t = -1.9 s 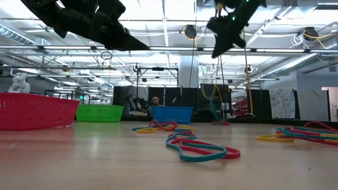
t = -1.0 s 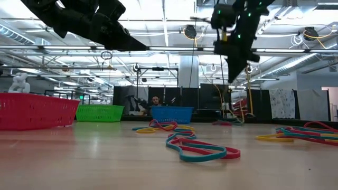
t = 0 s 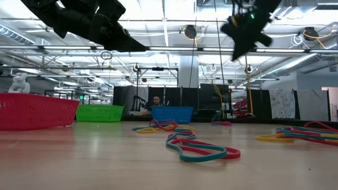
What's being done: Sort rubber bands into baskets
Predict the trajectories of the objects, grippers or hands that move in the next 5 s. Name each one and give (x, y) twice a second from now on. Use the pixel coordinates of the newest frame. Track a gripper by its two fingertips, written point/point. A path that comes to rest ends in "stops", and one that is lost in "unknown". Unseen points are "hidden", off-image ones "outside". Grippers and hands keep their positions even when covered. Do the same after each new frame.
yellow rubber band: (227, 84) (211, 79) (195, 73) (184, 85) (180, 102) hidden hidden hidden hidden hidden hidden
teal rubber band: (217, 117) (225, 120) (233, 123) (237, 124) stops
robot's left gripper: (146, 50)/(145, 49) (146, 49)/(146, 48) (143, 59)/(142, 59) (138, 74)/(137, 74) (138, 74)/(138, 74) (138, 73)/(138, 73) (143, 60)/(142, 60) (144, 52)/(143, 51) (144, 49)/(143, 48) (144, 53)/(142, 52) (143, 55)/(142, 54)
robot's right gripper: (233, 63)/(233, 63) (233, 95)/(233, 95) (195, 42)/(195, 42) (173, 69)/(173, 69) (175, 80)/(176, 80) (175, 80)/(179, 82) (204, 64)/(207, 68) (234, 63)/(236, 69) (238, 76)/(236, 82) (247, 91)/(241, 96) (247, 91)/(241, 96)

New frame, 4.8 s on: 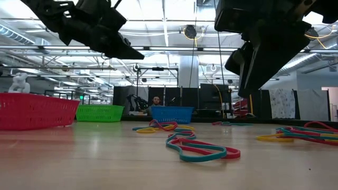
yellow rubber band: (296, 138) (296, 138) (296, 138) (296, 138) (296, 138) (296, 138) (296, 138) (278, 113) (256, 82) (241, 60) (253, 77)
red rubber band: (309, 137) (309, 137) (309, 137) (309, 137) (309, 137) (309, 137) (309, 137) (287, 125) (258, 110) (238, 101) (252, 113)
teal rubber band: (308, 135) (308, 135) (308, 135) (308, 135) (308, 135) (308, 135) (308, 135) (285, 122) (257, 106) (237, 96) (252, 111)
robot's left gripper: (144, 58)/(143, 57) (146, 48)/(145, 47) (142, 31)/(142, 29) (142, 32)/(142, 31) (142, 32)/(142, 31) (142, 34)/(142, 33) (142, 34)/(142, 33) (142, 34)/(142, 33) (142, 35)/(142, 34) stops
robot's right gripper: (247, 91)/(241, 96) (247, 92)/(241, 96) (244, 89)/(238, 93) (246, 88)/(240, 93) (246, 88)/(239, 91) (267, 130)/(259, 129) (269, 137)/(263, 134) (270, 143)/(269, 143) (229, 66)/(229, 66) (244, 3)/(244, 3) outside

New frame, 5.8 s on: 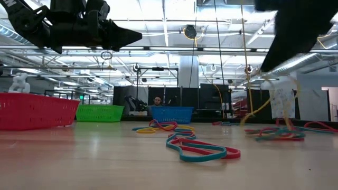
yellow rubber band: (272, 103) (253, 115) (243, 73) (248, 71) (239, 113) (234, 90) (229, 89) (231, 106) stops
red rubber band: (276, 132) (275, 132) (265, 118) (231, 117) (243, 134) (241, 130) (237, 128) (238, 132) stops
teal rubber band: (277, 134) (279, 135) (260, 115) (238, 113) (250, 135) (248, 132) (241, 130) (243, 135) stops
robot's left gripper: (142, 37)/(142, 36) (142, 36)/(142, 36) (142, 37)/(142, 36) (142, 38)/(142, 37) (142, 38)/(142, 38) (142, 38)/(142, 38) (142, 38)/(142, 38) (142, 38)/(142, 37) (142, 37)/(142, 36) (153, 38)/(150, 35) (205, 64)/(204, 56)
robot's right gripper: (262, 73)/(262, 73) (244, 85)/(244, 85) (237, 29)/(237, 29) (243, 25)/(243, 25) (233, 91)/(233, 91) (214, 42)/(214, 42) (220, 51)/(220, 51) (226, 76)/(226, 76) (226, 77)/(226, 77) (224, 77)/(224, 77) (223, 77)/(223, 77)

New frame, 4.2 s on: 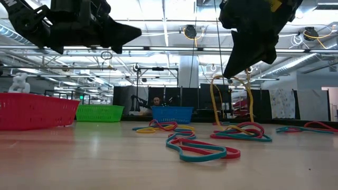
yellow rubber band: (232, 107) (233, 106) (233, 106) (232, 106) (230, 105) (229, 104) (227, 102) (224, 102) (218, 107) (215, 109) (215, 109)
robot's left gripper: (142, 32)/(140, 31) (174, 42)/(170, 36) (214, 75)/(215, 68) (215, 77)/(215, 71) (212, 67)/(206, 62) (212, 71)/(212, 66) (210, 76)/(208, 73) (209, 75)/(209, 75) (207, 80)/(207, 80) (203, 87)/(203, 87) (203, 86)/(203, 86)
robot's right gripper: (225, 77)/(225, 77) (224, 77)/(224, 77) (220, 74)/(220, 74) (220, 72)/(220, 72) (223, 74)/(223, 74) (216, 68)/(216, 68) (216, 68)/(216, 68) (216, 68)/(216, 68) (215, 66)/(217, 70) (235, 95)/(232, 98) (244, 117)/(241, 117)

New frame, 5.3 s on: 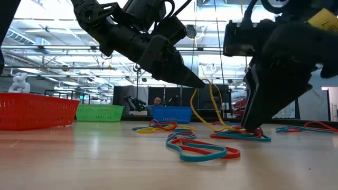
yellow rubber band: (215, 109) (215, 109) (215, 109) (216, 110) (216, 111) (216, 111) (206, 89) (178, 78) (173, 101) (165, 104) (162, 104)
red rubber band: (238, 132) (238, 132) (238, 133) (242, 98) (245, 63) hidden hidden hidden hidden hidden hidden
teal rubber band: (243, 135) (243, 135) (243, 135) (241, 101) (238, 68) hidden hidden hidden hidden hidden hidden
robot's left gripper: (203, 86)/(203, 86) (203, 86)/(203, 86) (202, 87)/(202, 87) (202, 87)/(202, 87) (201, 90)/(201, 90) (201, 89)/(201, 89) (192, 49)/(192, 49) (174, 52)/(174, 52) (170, 93)/(170, 93) (164, 98)/(165, 99) (165, 90)/(165, 90)
robot's right gripper: (246, 127)/(243, 126) (248, 124)/(246, 122) (248, 131)/(246, 129) (242, 96)/(242, 96) (262, 18)/(262, 18) outside outside outside outside outside (269, 37)/(269, 40)

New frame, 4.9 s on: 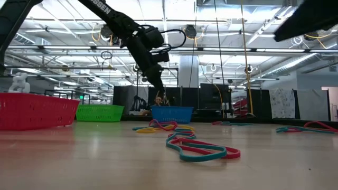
yellow rubber band: (164, 129) (164, 129) (164, 129) (164, 129) (163, 129) (162, 129) (167, 126) (169, 126) (169, 128) (170, 128) (173, 122)
robot's left gripper: (163, 91)/(164, 92) (160, 91)/(160, 93) (159, 83)/(155, 76) (192, 97)/(192, 97) (182, 127)/(181, 129) (179, 129)/(178, 130) (194, 115)/(194, 115) (194, 115)/(193, 116) (192, 124)/(190, 126) (193, 132)/(193, 133) (196, 109)/(195, 109)
robot's right gripper: (275, 36)/(274, 39) (273, 43)/(272, 47) (272, 41)/(271, 46) (272, 41)/(271, 46) (271, 40)/(270, 45) (265, 40)/(265, 45) (264, 40)/(265, 44) (264, 39)/(264, 43) (263, 38)/(264, 43) (260, 38)/(261, 43) (260, 38)/(261, 43)

